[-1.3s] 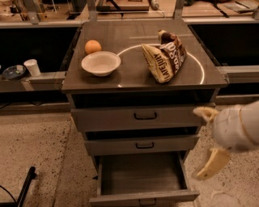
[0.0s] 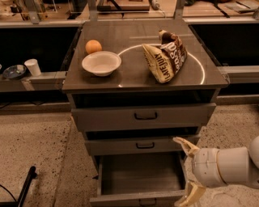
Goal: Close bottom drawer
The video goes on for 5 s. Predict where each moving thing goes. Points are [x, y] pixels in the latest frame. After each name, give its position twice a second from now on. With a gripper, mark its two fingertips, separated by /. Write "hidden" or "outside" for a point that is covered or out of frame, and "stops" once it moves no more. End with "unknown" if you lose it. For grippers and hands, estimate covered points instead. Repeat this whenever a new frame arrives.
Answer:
robot gripper with tan fingers: [173, 139]/[175, 205] [166, 144]/[170, 205] [159, 148]/[164, 205] [154, 153]/[160, 205] [153, 157]/[161, 205] [150, 165]/[155, 205] [148, 184]/[148, 202] [147, 198]/[147, 201] [147, 203]/[147, 205] [150, 205]/[150, 205] [157, 205]/[157, 205]

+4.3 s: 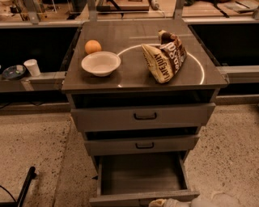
gray drawer with black handle: [143, 180] [143, 180] [143, 180] [143, 180] [143, 180] [143, 180] [143, 180] [143, 178] [142, 173] [142, 170] [142, 170]
robot gripper with tan fingers: [149, 205]/[149, 205] [154, 205]/[154, 205] [156, 205]/[156, 205] [156, 205]/[156, 205] [155, 205]/[155, 205] [154, 205]/[155, 205] [154, 205]/[155, 205] [156, 199]/[155, 205] [155, 194]/[155, 205] [155, 193]/[156, 205] [154, 195]/[155, 205]

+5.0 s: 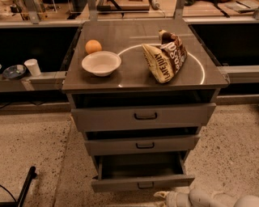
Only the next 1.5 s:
gray drawer with black handle: [142, 170] [142, 169] [142, 167] [141, 164]
robot gripper with tan fingers: [154, 195]/[155, 205] [154, 190]/[155, 195] [153, 185]/[153, 188] [152, 182]/[152, 184]

